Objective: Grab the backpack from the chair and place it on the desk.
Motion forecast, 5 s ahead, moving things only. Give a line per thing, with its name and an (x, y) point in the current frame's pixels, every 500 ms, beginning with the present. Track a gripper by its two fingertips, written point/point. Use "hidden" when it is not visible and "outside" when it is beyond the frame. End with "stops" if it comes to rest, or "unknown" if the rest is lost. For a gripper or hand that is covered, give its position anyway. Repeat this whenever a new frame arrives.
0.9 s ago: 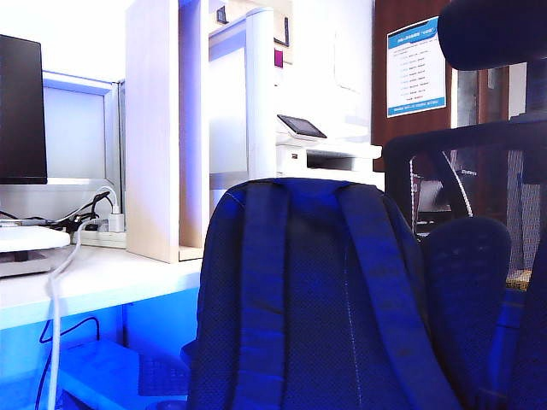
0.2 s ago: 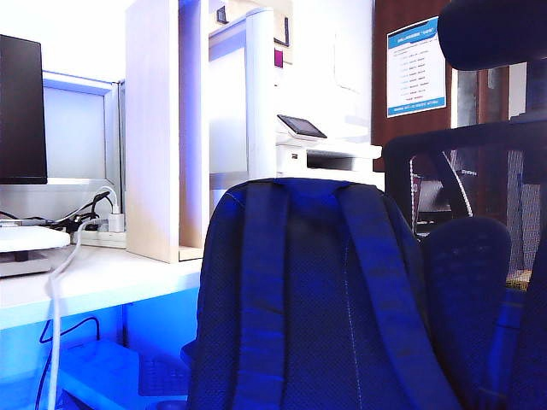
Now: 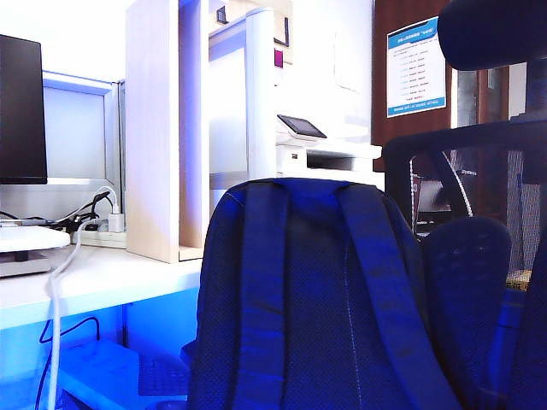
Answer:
dark blue backpack: (318, 323) (318, 323) (318, 323) (318, 323) (318, 323) (318, 323) (320, 323) (323, 313) (251, 195) (112, 85) (2, 119)
left gripper: outside outside outside outside (182, 109)/(145, 153) (224, 169)/(194, 194) (247, 198)/(227, 224) (254, 195)/(249, 203) (242, 115)/(238, 123) outside outside
right gripper: outside outside outside outside outside (487, 0)/(523, 41) (464, 26)/(507, 84) (447, 27)/(490, 96) (438, 8)/(472, 73) (430, 0)/(458, 38) (426, 0)/(452, 23)

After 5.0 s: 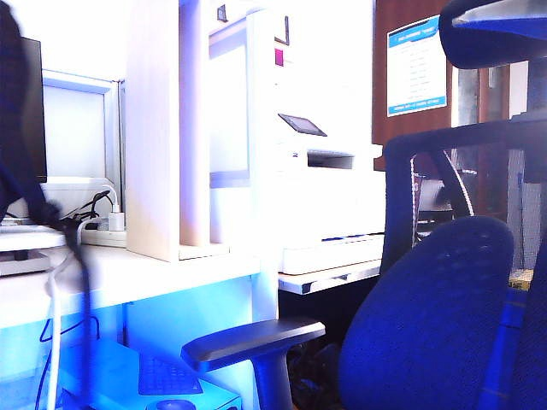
dark blue backpack: (0, 120) (0, 179) (0, 183) (0, 185) stops
right gripper: (426, 0)/(452, 23) (427, 0)/(454, 19) (425, 0)/(451, 13) (425, 0)/(450, 12) (425, 0)/(451, 13) outside outside outside outside outside outside

